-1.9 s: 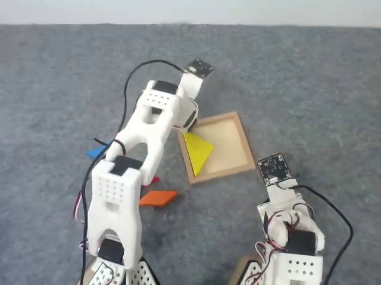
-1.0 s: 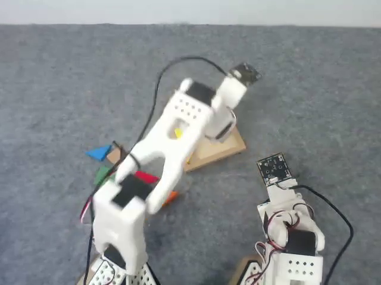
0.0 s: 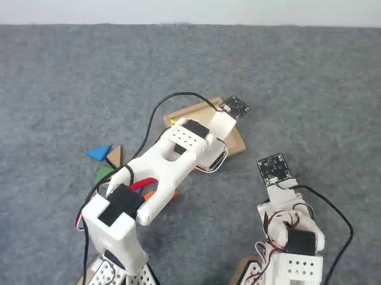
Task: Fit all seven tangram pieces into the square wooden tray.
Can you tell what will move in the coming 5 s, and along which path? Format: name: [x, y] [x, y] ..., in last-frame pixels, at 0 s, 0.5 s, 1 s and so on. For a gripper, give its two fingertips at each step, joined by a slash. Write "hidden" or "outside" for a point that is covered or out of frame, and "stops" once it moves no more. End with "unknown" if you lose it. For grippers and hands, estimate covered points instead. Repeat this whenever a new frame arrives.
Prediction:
square wooden tray: [204, 134] [204, 134] [188, 136] [193, 151] [197, 157] [199, 161] stops
large yellow triangle: [187, 138] [187, 138] [172, 144] [176, 156] [178, 160] [180, 163] stops
large red triangle: [131, 181] [131, 181] [131, 181] [131, 181] [131, 181] [131, 181] [131, 179] [132, 174] [133, 172] [135, 172] [136, 172]
dark purple triangle: [127, 200] hidden hidden hidden hidden hidden [125, 203] [122, 205] [120, 207] stops
left gripper: [207, 164]/[201, 159] [202, 166]/[197, 160] [191, 170]/[188, 164] [184, 185]/[183, 178] [178, 168]/[175, 159] [158, 174]/[151, 163] [136, 193]/[124, 180] [138, 181]/[124, 169] [141, 175]/[125, 162] [145, 175]/[125, 161] [146, 176]/[126, 161]

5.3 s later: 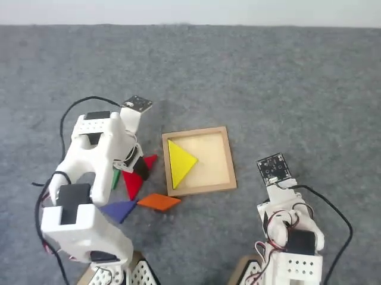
large red triangle: [136, 173] [146, 172] [157, 177] [158, 171] [155, 154] [181, 142] [206, 129] [201, 127] [200, 136] [201, 143] [202, 144]
orange parallelogram: [159, 201] [159, 201] [168, 209] stops
left gripper: [145, 178]/[127, 163] [146, 170]/[138, 162] [162, 180]/[153, 173] [164, 175]/[155, 168] [162, 158]/[155, 151] [185, 147]/[180, 139] [208, 137]/[206, 127] [204, 134]/[202, 125] [205, 143]/[203, 132] [209, 147]/[206, 133] [206, 129]/[199, 119]

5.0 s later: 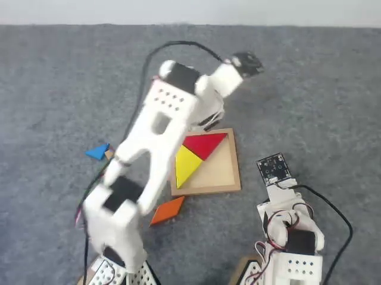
large yellow triangle: [185, 163] [185, 163] [185, 163] [185, 163] [185, 163] [183, 154] stops
orange parallelogram: [167, 211] [167, 211] [167, 211] [167, 211] [168, 209] [161, 194] [154, 188] [149, 187] [149, 189] [147, 187] [145, 185]
left gripper: [206, 129]/[199, 119] [174, 164]/[164, 156] [159, 209]/[149, 197] [161, 223]/[154, 207] [165, 221]/[158, 205] [160, 203]/[152, 190] [153, 196]/[145, 184] [150, 197]/[142, 183] [157, 200]/[145, 183] [160, 197]/[148, 181] [154, 193]/[143, 178]

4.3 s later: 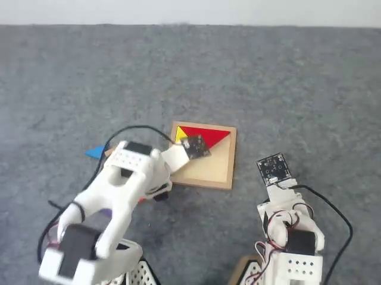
orange parallelogram: [148, 188] [146, 186] [143, 183] [144, 183] [149, 183] [149, 180] [149, 179] [147, 171] [147, 165] stops
left gripper: [163, 199]/[150, 182] [156, 194]/[145, 179] [150, 190]/[139, 177] [148, 189]/[139, 177] [155, 190]/[145, 178] [161, 184]/[149, 173] [159, 182]/[149, 172] [155, 173]/[147, 163] [155, 164]/[146, 155] [154, 170]/[143, 158] [155, 172]/[146, 161]

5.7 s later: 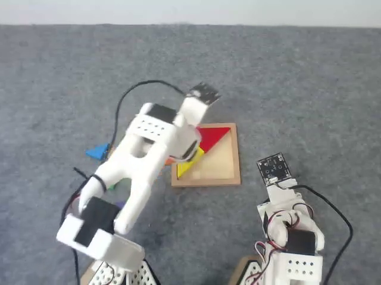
orange parallelogram: [180, 156] [199, 149] [218, 143] [220, 144] [219, 147] [220, 149] [220, 150] [220, 149] [221, 149] stops
left gripper: [187, 160]/[179, 151] [208, 151]/[199, 144] [229, 143]/[219, 137] [231, 145]/[221, 138] [231, 148]/[220, 139] [239, 138]/[227, 129] [220, 157]/[210, 150] [212, 165]/[205, 159] [210, 168]/[204, 163] [207, 173]/[201, 167] [214, 166]/[208, 161]

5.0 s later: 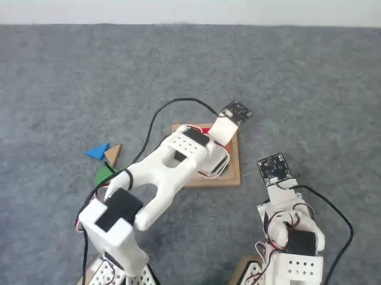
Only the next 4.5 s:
left gripper: [214, 166]/[208, 161] [220, 159]/[214, 153] [185, 159]/[176, 154] [151, 160]/[138, 155] [116, 160]/[100, 156] [114, 166]/[98, 160] [118, 166]/[101, 159] [123, 161]/[104, 154] stops

